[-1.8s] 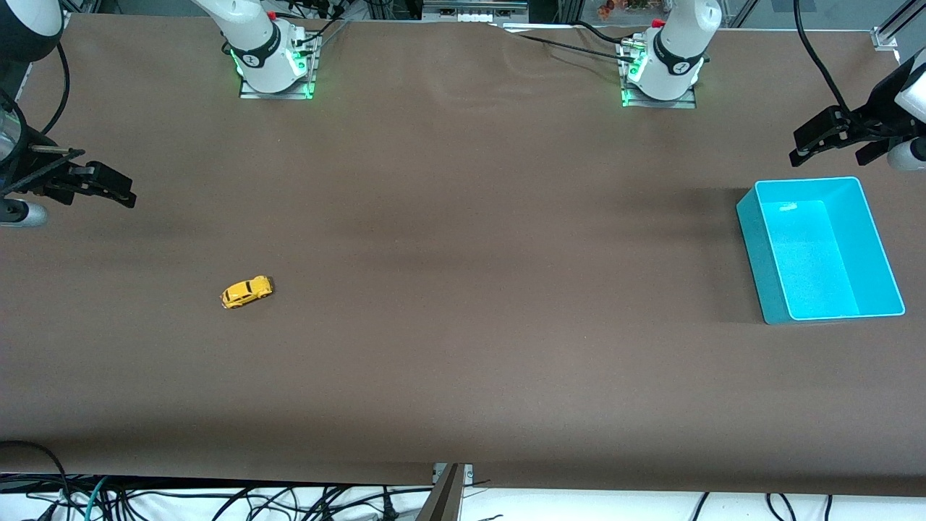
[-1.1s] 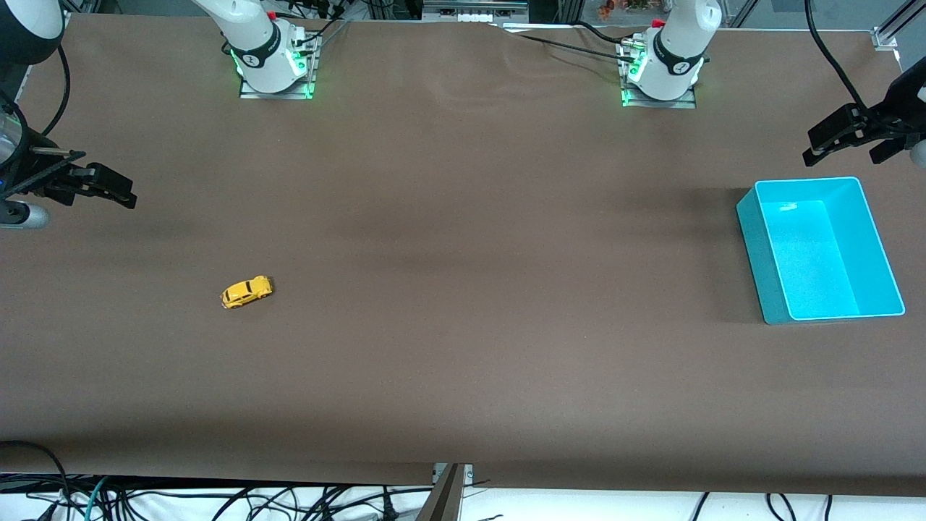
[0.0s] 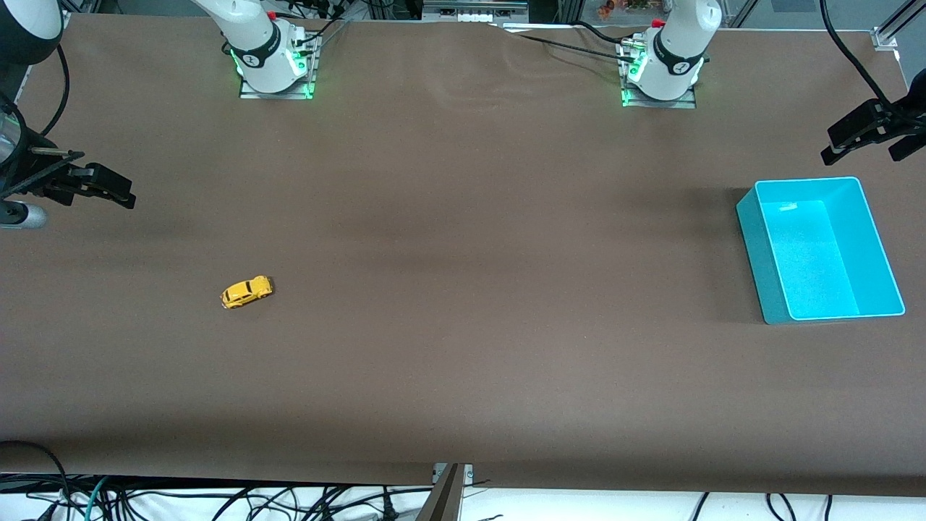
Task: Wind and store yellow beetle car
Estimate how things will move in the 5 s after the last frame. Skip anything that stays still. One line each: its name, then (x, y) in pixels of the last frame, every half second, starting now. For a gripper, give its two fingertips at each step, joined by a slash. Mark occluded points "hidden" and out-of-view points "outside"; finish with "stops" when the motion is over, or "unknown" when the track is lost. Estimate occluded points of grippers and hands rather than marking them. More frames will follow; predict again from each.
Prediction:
robot's right gripper: (73, 200)/(129, 203) (72, 200)/(129, 203) (73, 200)/(129, 203) (111, 211)/(164, 211) (155, 253)/(196, 226) (179, 277)/(204, 239) (206, 299)/(214, 258) (228, 306)/(229, 268) (243, 311)/(237, 275) stops

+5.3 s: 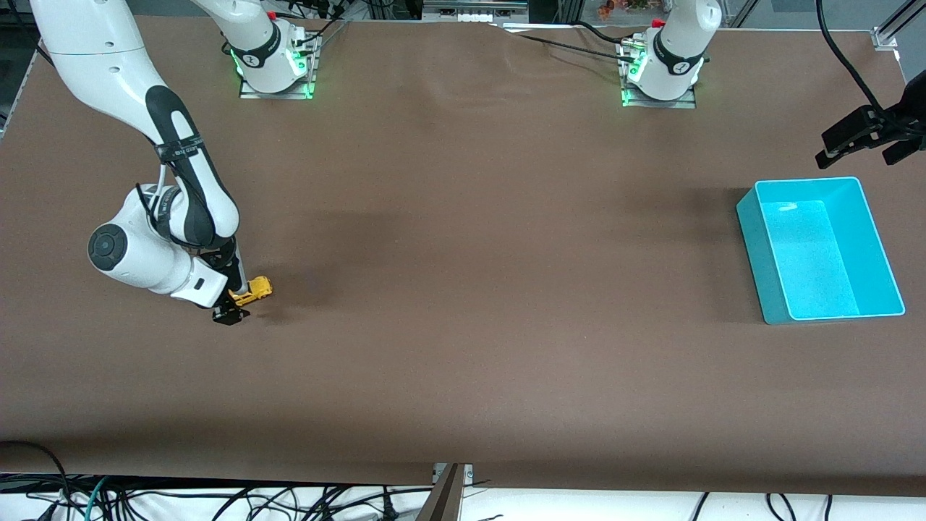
yellow toy beetle car: (247, 292) (249, 295) (250, 297) (251, 296) (251, 295) (239, 295) (222, 295) (206, 294) (190, 293) (179, 291) (198, 291)
robot's right gripper: (244, 314)/(238, 284) (245, 312)/(240, 285) (243, 307)/(241, 290) (241, 306)/(243, 289) (244, 305)/(246, 288) (231, 305)/(234, 288) (213, 304)/(217, 287) (195, 303)/(199, 286) (179, 301)/(184, 284) (167, 298)/(173, 282) (165, 299)/(171, 280)

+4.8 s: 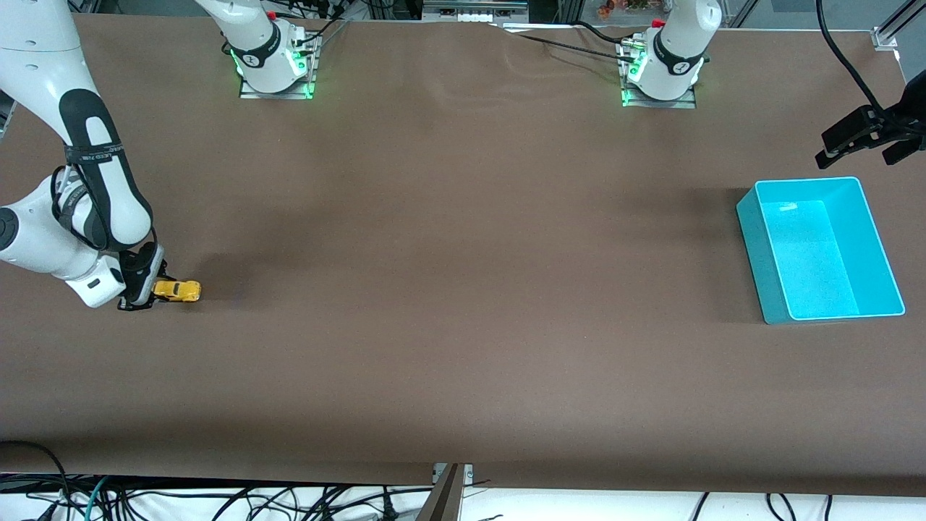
yellow toy beetle car: (175, 291) (235, 292) (388, 297) (604, 301) (729, 307) stops
robot's left gripper: (821, 162)/(883, 158) (821, 162)/(883, 158) (822, 162)/(883, 158) (822, 162)/(883, 157) (822, 162)/(883, 157) (796, 166)/(858, 164) (767, 176)/(826, 176) (761, 194)/(818, 193) (745, 250)/(794, 253) (742, 256)/(791, 262) (733, 254)/(777, 269)
robot's right gripper: (165, 298)/(171, 281) (151, 313)/(161, 279) (121, 325)/(136, 284) (108, 321)/(139, 280) (117, 299)/(159, 270) (83, 261)/(133, 243) (33, 244)/(99, 228) (20, 214)/(84, 206) (40, 181)/(101, 184) (48, 185)/(106, 187) (49, 188)/(107, 189)

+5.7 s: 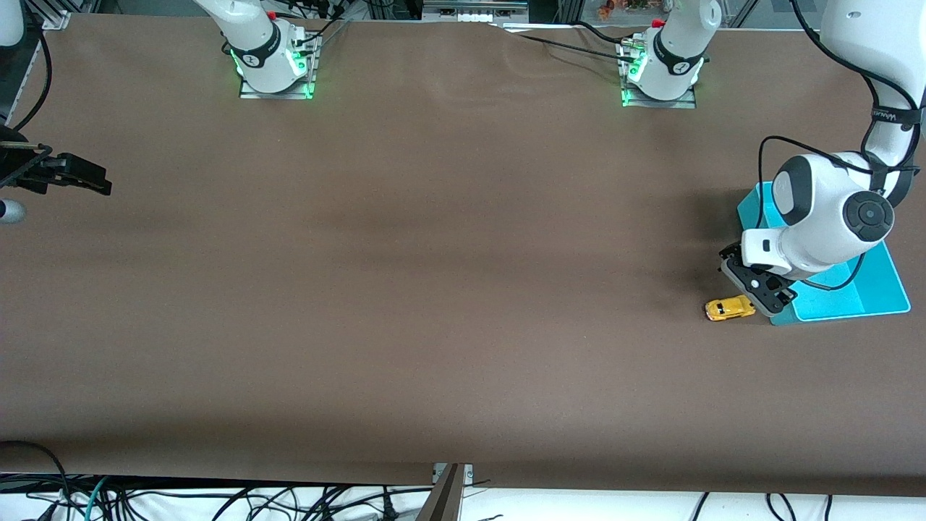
yellow toy beetle car: (729, 307) (728, 307) (724, 303) (743, 295) (812, 241) (802, 240) (795, 236) (792, 229) stops
robot's left gripper: (724, 270)/(753, 301) (723, 279)/(742, 313) (719, 283)/(734, 312) (738, 289)/(750, 306) (816, 226)/(830, 246) (803, 234)/(812, 251) (782, 220)/(787, 237) (788, 217)/(792, 234) (791, 214)/(799, 242) (834, 229)/(852, 269) (814, 194)/(850, 235)

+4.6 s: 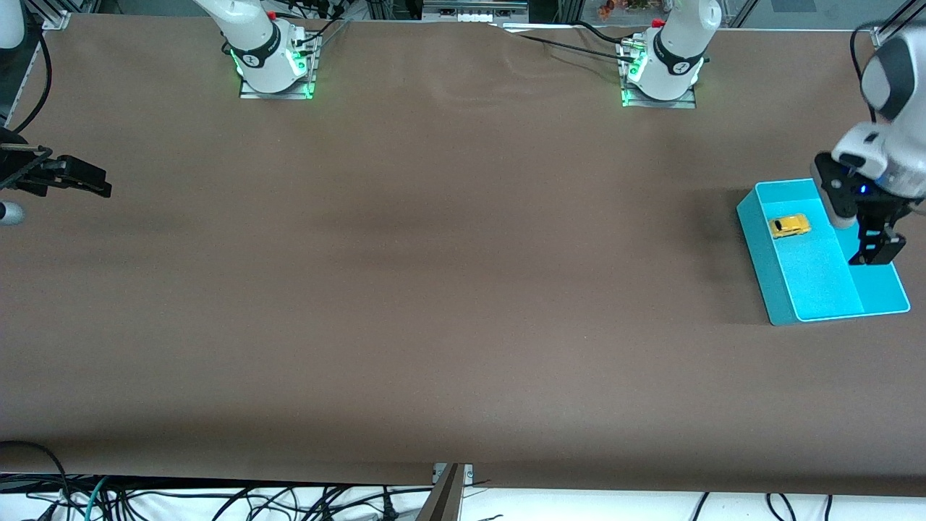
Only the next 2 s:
robot's left gripper: (839, 221)/(857, 262) (802, 190)/(844, 230) (779, 169)/(836, 181) (778, 152)/(837, 153) (765, 148)/(822, 147)

